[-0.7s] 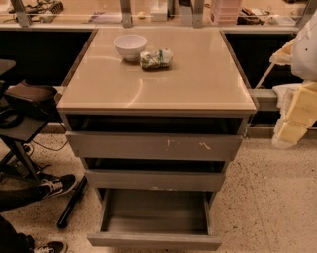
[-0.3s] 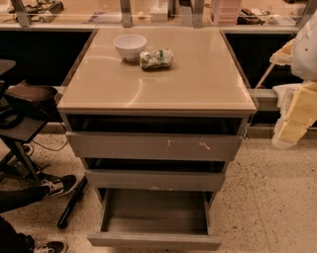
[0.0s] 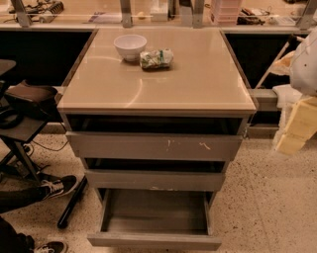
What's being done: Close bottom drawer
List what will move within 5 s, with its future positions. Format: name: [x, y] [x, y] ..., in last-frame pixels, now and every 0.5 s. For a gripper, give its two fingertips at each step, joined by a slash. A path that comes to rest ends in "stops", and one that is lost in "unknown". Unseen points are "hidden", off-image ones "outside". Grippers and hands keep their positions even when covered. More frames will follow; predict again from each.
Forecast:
robot gripper with yellow fingers: [270, 69]/[275, 156] [246, 116]/[246, 197] [228, 167]/[223, 232] [216, 203]/[207, 251] [214, 209]/[205, 251] [211, 221]/[204, 251] [206, 239]/[199, 251] [206, 240]/[198, 251] [206, 242]/[197, 251] [203, 248]/[192, 251] [202, 251]/[190, 251]

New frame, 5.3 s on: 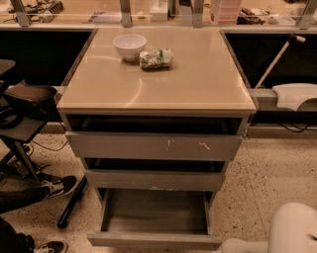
grey wooden drawer: [155, 218] [155, 214] [155, 210] [155, 206] [155, 205] [155, 200] [155, 197] stops
robot gripper with yellow fingers: [202, 251]/[189, 251] [200, 245]/[185, 251] [199, 236]/[182, 251] [190, 231]/[173, 251] [179, 225]/[163, 251] [174, 218]/[159, 249] [170, 212]/[155, 245] [171, 208]/[154, 241] [171, 207]/[154, 239] [169, 208]/[153, 239] [169, 206]/[154, 235]

